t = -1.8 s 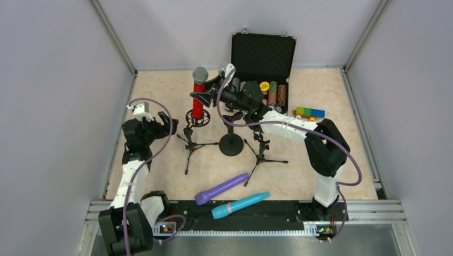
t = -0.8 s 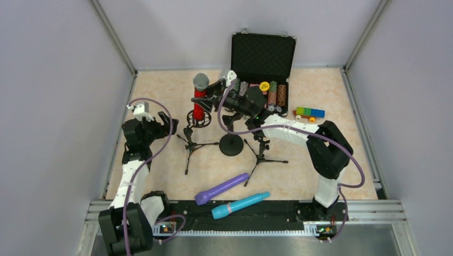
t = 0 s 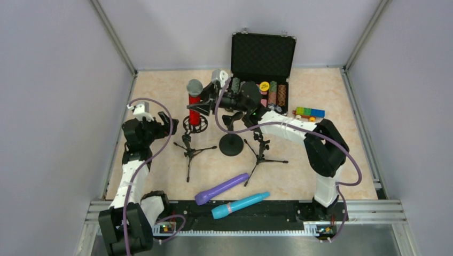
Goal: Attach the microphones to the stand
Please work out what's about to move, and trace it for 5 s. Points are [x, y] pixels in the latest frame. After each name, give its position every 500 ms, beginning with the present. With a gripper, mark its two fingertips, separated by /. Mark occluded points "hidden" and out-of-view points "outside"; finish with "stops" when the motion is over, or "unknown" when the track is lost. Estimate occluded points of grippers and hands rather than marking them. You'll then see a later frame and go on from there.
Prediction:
red microphone with grey head: [195, 102] [196, 100] [199, 109] [199, 113] stops
robot's left gripper: [161, 123]/[177, 120] [163, 123]/[179, 121] [163, 123]/[179, 121] [163, 123]/[179, 121] [163, 123]/[179, 121] [163, 123]/[178, 121] [153, 106]/[172, 108] [167, 118]/[184, 124] [182, 133]/[197, 140] [183, 132]/[195, 137] [188, 132]/[195, 136]
robot's right gripper: [187, 107]/[188, 100] [187, 102]/[190, 98] [191, 112]/[194, 107] [191, 118]/[193, 113] [190, 122]/[195, 110] [189, 123]/[197, 107] [190, 112]/[199, 96] [196, 107]/[207, 91] [206, 104]/[221, 93] [212, 101]/[227, 92] [214, 99]/[229, 90]

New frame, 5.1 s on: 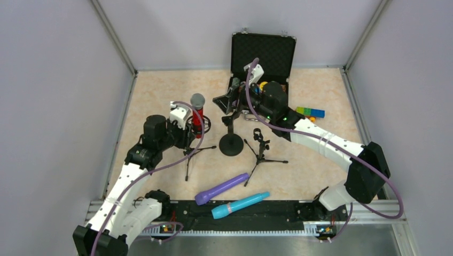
red microphone with grey head: [198, 115] [197, 105] [195, 82] [193, 62] [192, 49] [190, 45] [188, 44] [189, 55] [192, 63] [194, 66] [195, 66]
black tripod stand with ring mount: [193, 144] [193, 137] [193, 116] [193, 98] [194, 87] [193, 85] [193, 85] [193, 90] stops
robot's left gripper: [188, 132]/[195, 136] [186, 123]/[193, 126] [183, 100]/[192, 103] [186, 78]/[194, 81] [183, 66]/[191, 68] [183, 63]/[191, 64] [179, 61]/[187, 61] [183, 79]/[190, 79] [184, 80]/[197, 81] [182, 69]/[198, 72] [182, 70]/[198, 73]
robot's right gripper: [214, 99]/[229, 90] [217, 96]/[233, 87] [221, 93]/[238, 84] [226, 91]/[243, 82] [228, 89]/[245, 80] [227, 91]/[244, 83] [226, 92]/[243, 84] [226, 93]/[243, 86] [225, 95]/[241, 87] stops

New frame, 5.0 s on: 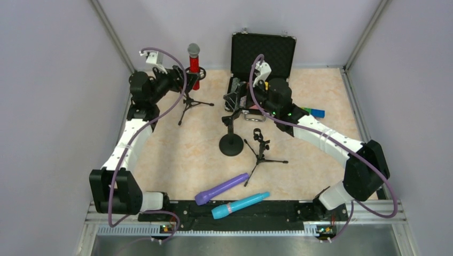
black round-base microphone stand: [231, 135] [231, 135] [231, 135] [231, 135] [228, 133] [220, 131] stops
robot's left gripper: [183, 71]/[198, 73] [205, 91]/[220, 97] [227, 111]/[241, 123] [227, 117]/[238, 125] [227, 117]/[235, 123] [216, 113]/[223, 119] [215, 110]/[225, 122] [215, 98]/[229, 112] [198, 89]/[215, 97] [190, 102]/[208, 107] [189, 106]/[206, 110]
robot's right gripper: [225, 96]/[241, 89] [237, 90]/[253, 86] [241, 93]/[256, 91] [242, 95]/[258, 93] [242, 95]/[258, 93] [242, 95]/[258, 92] [242, 95]/[258, 93] [242, 96]/[257, 93] [233, 99]/[246, 97] [220, 100]/[230, 100] [219, 102]/[221, 102]

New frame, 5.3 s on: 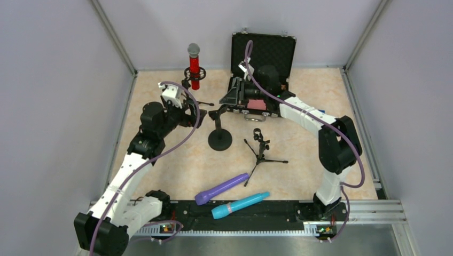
robot's left gripper: [188, 106]/[206, 111] [187, 107]/[205, 112] [186, 107]/[205, 113] [190, 105]/[207, 115] [196, 101]/[211, 116] [200, 110]/[213, 123] [212, 138]/[222, 149] [226, 166]/[234, 178] [233, 190]/[240, 209] [230, 180]/[242, 198] [219, 174]/[232, 189]
robot's right gripper: [219, 103]/[221, 103] [222, 104]/[223, 104] [222, 101]/[224, 101] [224, 104]/[225, 104] [225, 104]/[227, 104] [233, 98]/[240, 97] [242, 99]/[253, 97] [242, 104]/[253, 102] [242, 105]/[253, 103] [242, 107]/[252, 104] [240, 108]/[251, 106]

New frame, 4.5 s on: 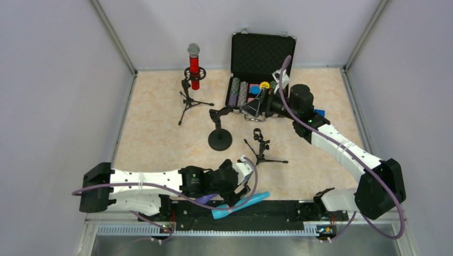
purple microphone: [221, 189] [221, 189] [220, 188] [217, 185] [217, 184] [217, 184] [218, 183] [216, 174] [219, 143] [234, 136] [229, 137]
robot's left gripper: [229, 180]/[241, 198] [219, 175]/[232, 189] [220, 179]/[229, 188] [224, 167]/[234, 176] [217, 168]/[230, 178] [209, 181]/[222, 188] [212, 186]/[218, 189] [212, 179]/[219, 183] [215, 142]/[222, 147] [227, 128]/[232, 136] [228, 127]/[227, 132]
robot's right gripper: [242, 107]/[252, 104] [240, 108]/[251, 107] [241, 108]/[251, 107] [242, 108]/[252, 106] [242, 108]/[252, 107] [241, 108]/[251, 107] [241, 108]/[250, 106] [241, 107]/[251, 106] [241, 108]/[251, 107] [241, 109]/[250, 108] [240, 115]/[246, 111]

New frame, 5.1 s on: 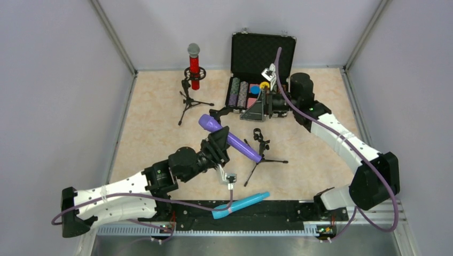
purple microphone: [229, 137] [227, 134] [228, 131] [227, 130] [227, 129] [227, 130] [228, 123] [239, 111] [254, 100] stops
robot's left gripper: [228, 128]/[226, 132] [230, 125]/[226, 127] [229, 122]/[225, 124] [228, 122]/[223, 124] [229, 121]/[224, 123] [233, 119]/[220, 125] [231, 120]/[217, 125] [227, 122]/[214, 128] [212, 113]/[210, 129] [184, 99]/[205, 113] [192, 102]/[210, 110]
robot's right gripper: [240, 117]/[245, 112] [242, 120]/[240, 115] [232, 132]/[228, 128] [228, 136]/[225, 133] [225, 138]/[224, 136] [225, 138]/[223, 136] [225, 134]/[223, 132] [235, 112]/[237, 109] [250, 104]/[253, 100] stops

